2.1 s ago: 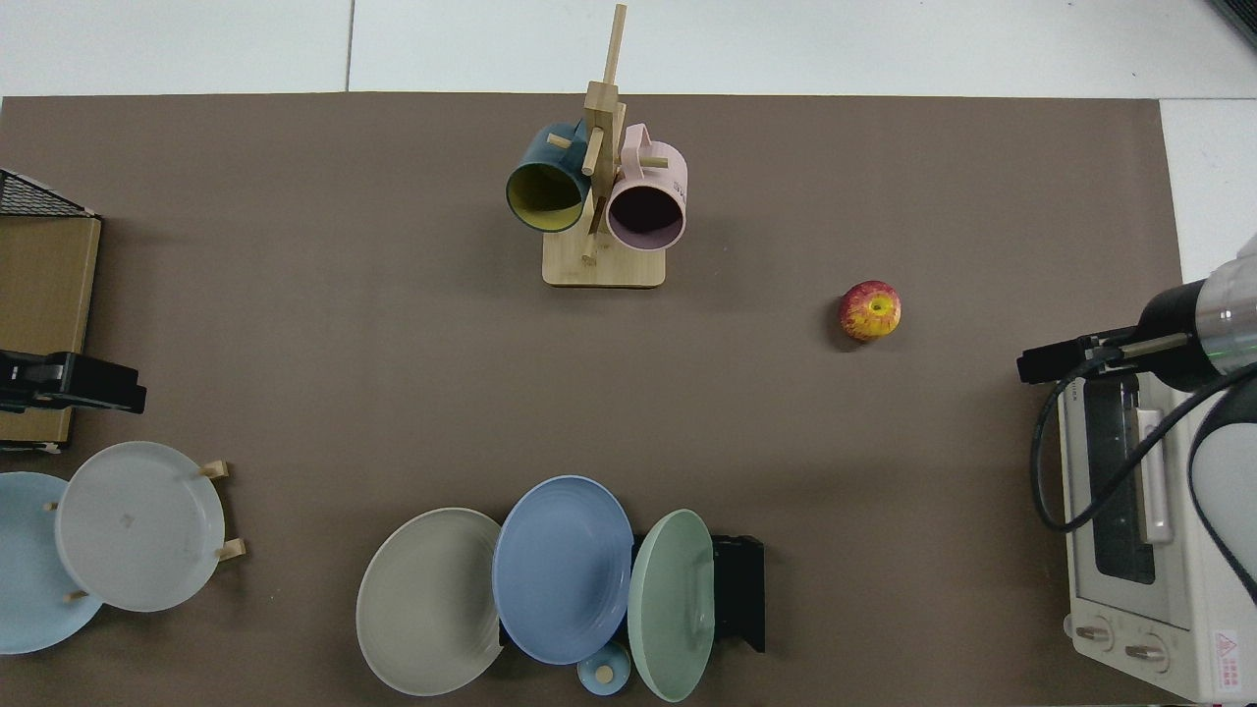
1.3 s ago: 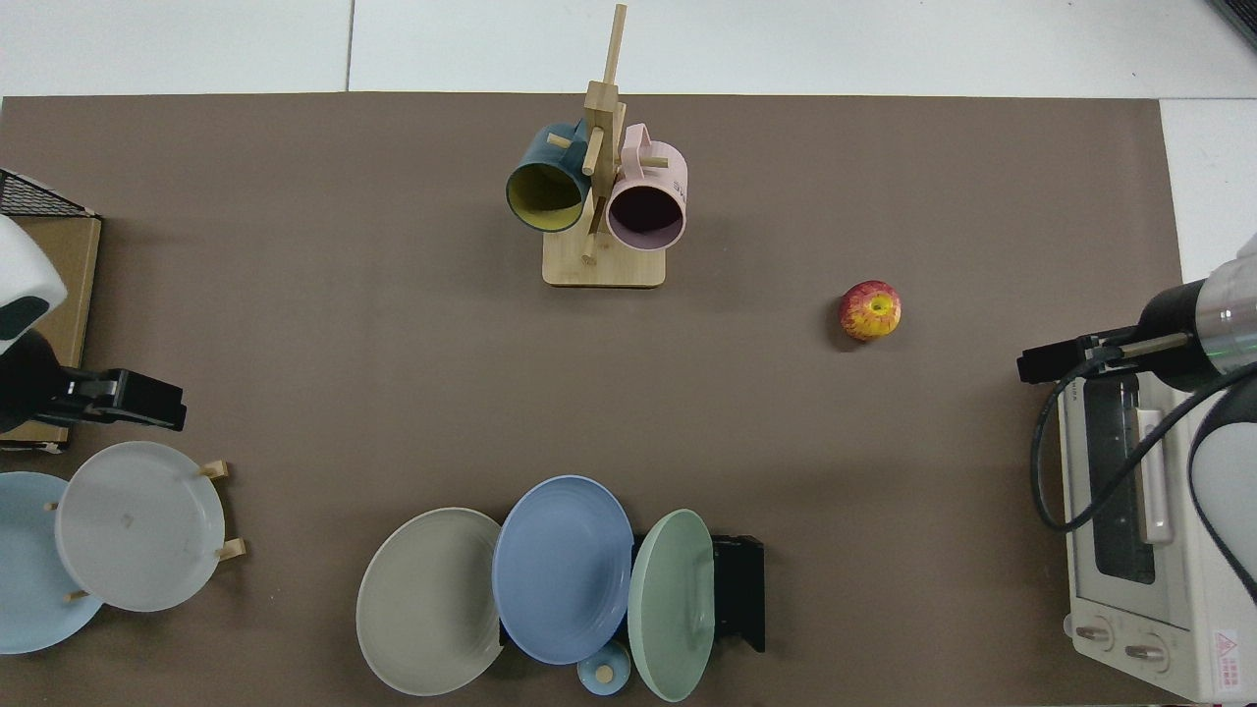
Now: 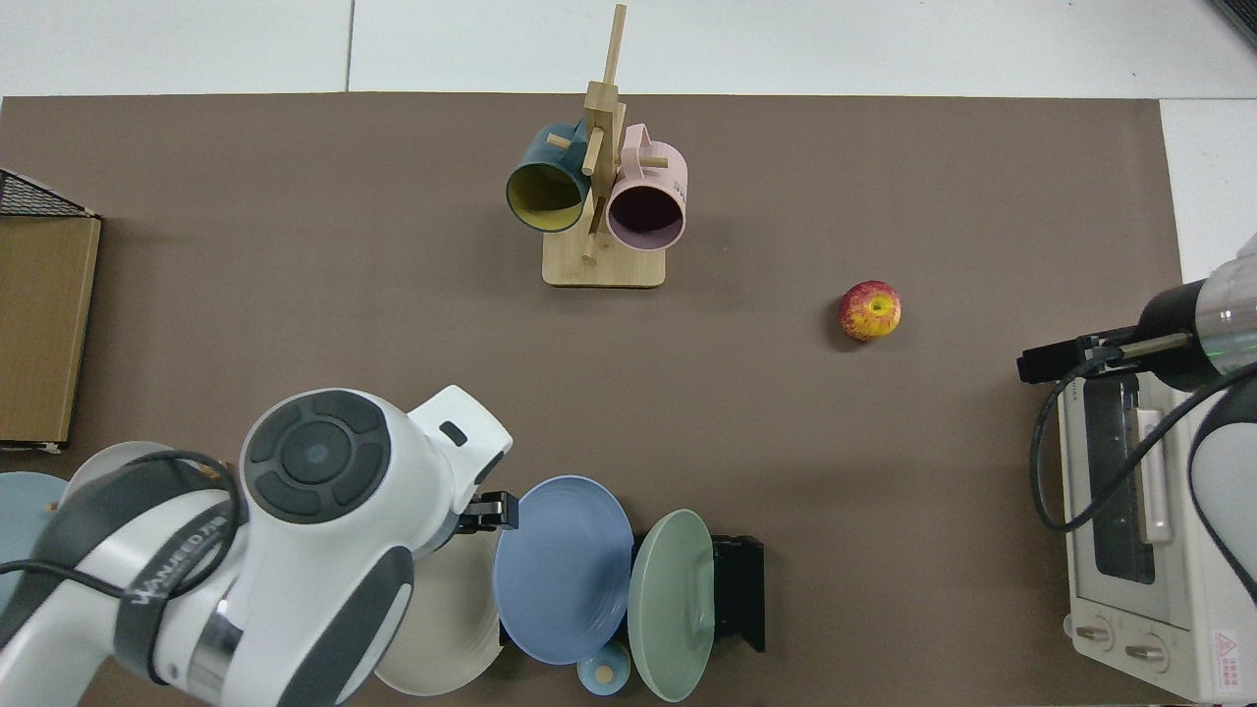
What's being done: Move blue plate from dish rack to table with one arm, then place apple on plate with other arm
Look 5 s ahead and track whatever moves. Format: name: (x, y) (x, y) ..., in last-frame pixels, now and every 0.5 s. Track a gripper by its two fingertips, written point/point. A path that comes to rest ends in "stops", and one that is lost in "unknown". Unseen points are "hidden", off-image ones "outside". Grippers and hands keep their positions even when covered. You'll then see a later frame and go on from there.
blue plate: (564, 570) (564, 570) (558, 566) (538, 550) (496, 513) (515, 442) (573, 402) (612, 398) (625, 401) stops
robot's left gripper: (490, 519)/(400, 524) (537, 556)/(455, 558) (477, 550)/(463, 549) (463, 543)/(455, 543) (409, 493)/(403, 493) (425, 419)/(419, 419) (497, 384)/(491, 385) (540, 390)/(535, 390) (554, 392)/(550, 392) (568, 398)/(540, 396) (568, 405)/(503, 394)

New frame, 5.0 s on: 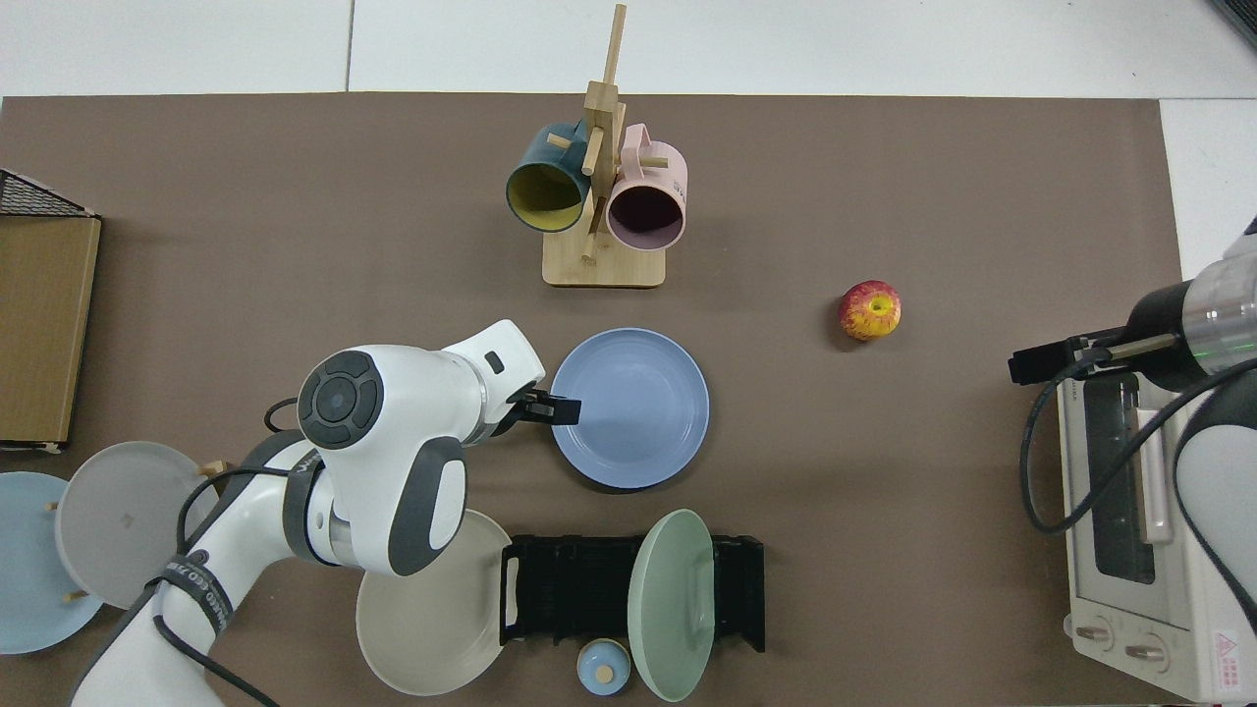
red-yellow apple: (870, 310) (870, 310) (870, 310) (870, 310) (870, 309) (863, 304) (801, 320) (693, 377) hidden hidden (627, 414)
robot's left gripper: (568, 405)/(503, 394) (451, 393)/(369, 365) (320, 358)/(210, 335) (237, 374)/(122, 367) (236, 366)/(123, 361) (228, 348)/(116, 344) (233, 353)/(122, 349) (229, 353)/(117, 349) stops
robot's right gripper: (1110, 357)/(1017, 371) (977, 289)/(902, 304) (901, 282)/(835, 296) (899, 299)/(835, 313) (895, 308)/(833, 322) (887, 297)/(838, 311) (830, 315)/(778, 329) (717, 379)/(660, 386) (631, 423)/(575, 428) (645, 414)/(592, 417) (655, 411)/(603, 413)

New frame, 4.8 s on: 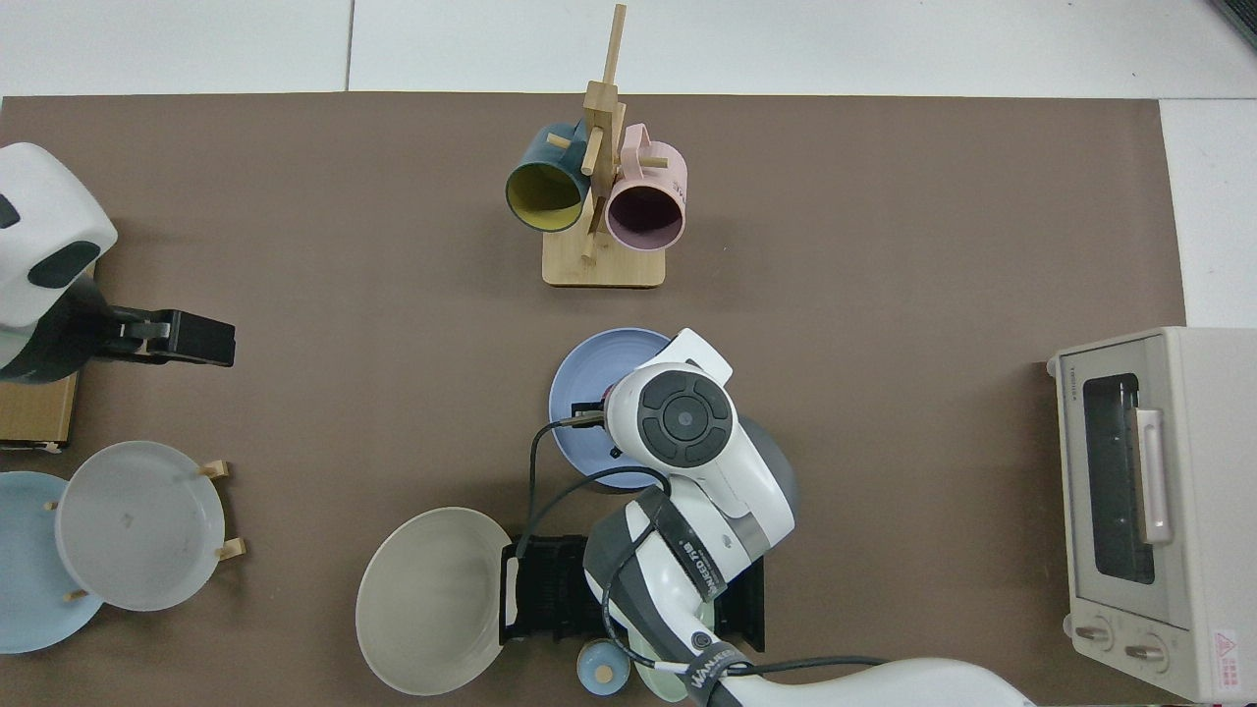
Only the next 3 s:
robot's right gripper: (654, 410)/(602, 412) (661, 411)/(598, 414) (683, 373)/(612, 372) (843, 314)/(760, 322) (1044, 339)/(951, 351) (1064, 348)/(968, 351) (1097, 344)/(1000, 345)

